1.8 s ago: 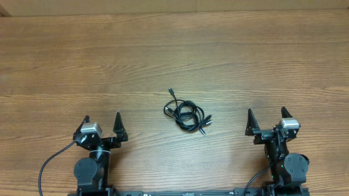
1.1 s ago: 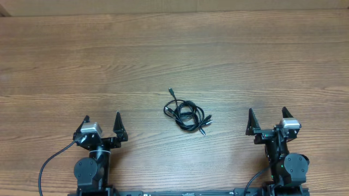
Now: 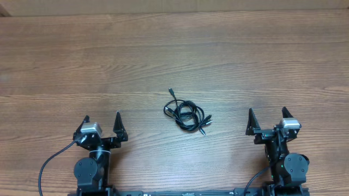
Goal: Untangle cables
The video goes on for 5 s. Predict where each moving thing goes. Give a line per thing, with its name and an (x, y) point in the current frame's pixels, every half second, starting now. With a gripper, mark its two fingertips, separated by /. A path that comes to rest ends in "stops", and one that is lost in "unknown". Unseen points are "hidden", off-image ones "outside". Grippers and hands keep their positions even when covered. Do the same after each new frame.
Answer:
tangled black cable bundle: (188, 115) (188, 115) (188, 115) (188, 115) (188, 115) (188, 115) (188, 115) (188, 115) (188, 115) (189, 117) (201, 100)
robot's left gripper: (90, 116)/(118, 113) (90, 116)/(118, 113) (90, 116)/(118, 113) (90, 116)/(118, 113) (83, 118)/(115, 116) (85, 114)/(116, 109) (124, 110)/(153, 109) (148, 120)/(173, 110) (164, 137)/(184, 121) (180, 128)/(181, 127) (188, 106)/(189, 105)

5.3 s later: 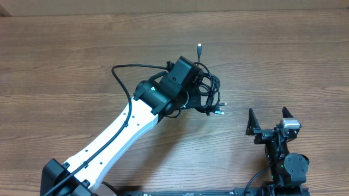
tangled black cable bundle: (208, 90) (214, 86) (214, 74) (234, 72) (244, 74) (250, 75) (250, 75) (248, 75) (243, 75) (239, 73) (224, 79)
robot's left gripper: (192, 97)/(193, 97) (201, 93)/(202, 93) (205, 88)/(206, 87) (231, 86)/(232, 86) (239, 93)/(239, 92) (216, 87)/(232, 68) (210, 88)/(233, 87) (226, 67)/(244, 86) (232, 67)/(240, 78) (235, 72)/(236, 73) (208, 80)/(208, 80)
robot's right gripper: (252, 109)/(282, 108) (256, 110)/(282, 113) (247, 102)/(268, 102) (241, 104)/(256, 99) (242, 94)/(242, 94) (243, 94)/(244, 94) (253, 85)/(253, 85) (255, 78)/(255, 78) (249, 79)/(249, 79) (253, 77)/(244, 88) (239, 90)/(250, 99)

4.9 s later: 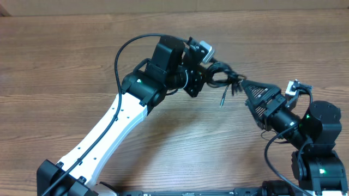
tangled black cable bundle: (223, 76) (229, 90) (235, 104) (233, 109) (185, 89) (213, 98) (226, 106) (229, 115) (230, 127) (224, 127) (223, 115)
robot's left gripper: (213, 73)/(213, 73) (213, 99)/(213, 99) (231, 107)/(231, 107) (223, 97)/(224, 97) (180, 79)/(180, 79) (210, 95)/(210, 95) (216, 106)/(216, 106) (226, 115)/(226, 115) (224, 92)/(234, 121) (227, 99)/(230, 115) (220, 98)/(220, 99)
robot's right gripper: (243, 83)/(247, 100) (242, 108)/(269, 101) (238, 122)/(251, 112) (245, 113)/(245, 113) (248, 107)/(248, 107) (237, 114)/(255, 103) (235, 115)/(253, 97) (241, 111)/(241, 111) (243, 116)/(243, 116) (235, 120)/(235, 120) (233, 114)/(256, 106)

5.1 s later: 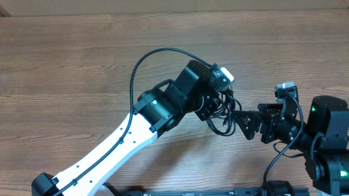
tangled black cable bundle: (222, 112) (227, 99) (225, 82) (216, 58) (212, 66) (215, 72) (220, 75) (216, 71) (213, 69) (230, 72) (239, 77)
robot's left gripper: (217, 95)/(218, 95) (219, 88)/(220, 88) (210, 78)/(211, 78) (205, 72)/(206, 71) (192, 56)/(192, 56) (229, 71)/(229, 71) (212, 60)/(212, 60) (190, 57)/(190, 57) (200, 55)/(201, 55) (230, 67)/(230, 67) (241, 78)/(241, 78)
robot's right gripper: (234, 113)/(257, 107) (241, 113)/(245, 112) (242, 113)/(242, 113) (241, 118)/(241, 118) (233, 118)/(255, 111) (237, 112)/(245, 106) (240, 113)/(240, 113) (242, 120)/(242, 120) (230, 119)/(248, 107) (230, 101)/(244, 87) (240, 84)/(242, 83)

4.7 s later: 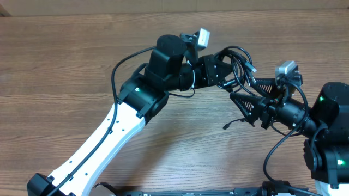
tangled black cable bundle: (236, 75) (242, 79) (240, 79) (238, 84) (220, 79) (219, 80) (233, 89) (235, 95) (242, 96) (244, 97) (244, 98)
robot's left gripper: (232, 69)/(232, 69) (235, 77)/(243, 78) (206, 72)/(215, 81) (218, 74)/(221, 77) (208, 63)/(209, 63) (206, 62)/(206, 62) (235, 72)/(235, 72) (244, 75)/(244, 75) (210, 72)/(228, 71) (227, 75)/(241, 90) (239, 79)/(243, 84)
robot's right gripper: (233, 95)/(247, 82) (241, 84)/(242, 83) (243, 83)/(244, 82) (238, 90)/(238, 90) (234, 94)/(257, 85) (226, 112)/(244, 92) (226, 107)/(233, 95) (230, 100)/(230, 100) (245, 88)/(245, 88) (243, 94)/(243, 94) (242, 96)/(242, 96)

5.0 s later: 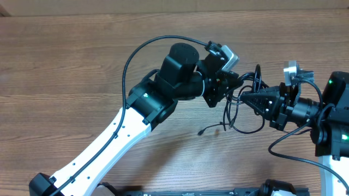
tangled black cable bundle: (244, 98) (239, 91) (237, 85) (237, 83) (236, 82) (235, 83) (231, 89) (229, 93) (227, 95) (219, 98) (224, 97)
robot's left gripper: (239, 79)/(243, 84) (243, 79)/(243, 79) (224, 60)/(224, 60) (212, 58)/(212, 58) (196, 69)/(203, 72) (212, 72)/(222, 103) (225, 67)/(227, 104) (226, 94)/(226, 96) (222, 80)/(223, 110) (216, 90)/(216, 92) (221, 78)/(221, 79)
robot's right gripper: (242, 96)/(242, 96) (242, 96)/(242, 96) (250, 92)/(250, 92) (263, 94)/(263, 94) (256, 81)/(256, 81) (245, 88)/(245, 88) (242, 99)/(242, 99) (243, 100)/(243, 100) (242, 100)/(242, 100) (240, 92)/(251, 78) (238, 102)/(242, 86)

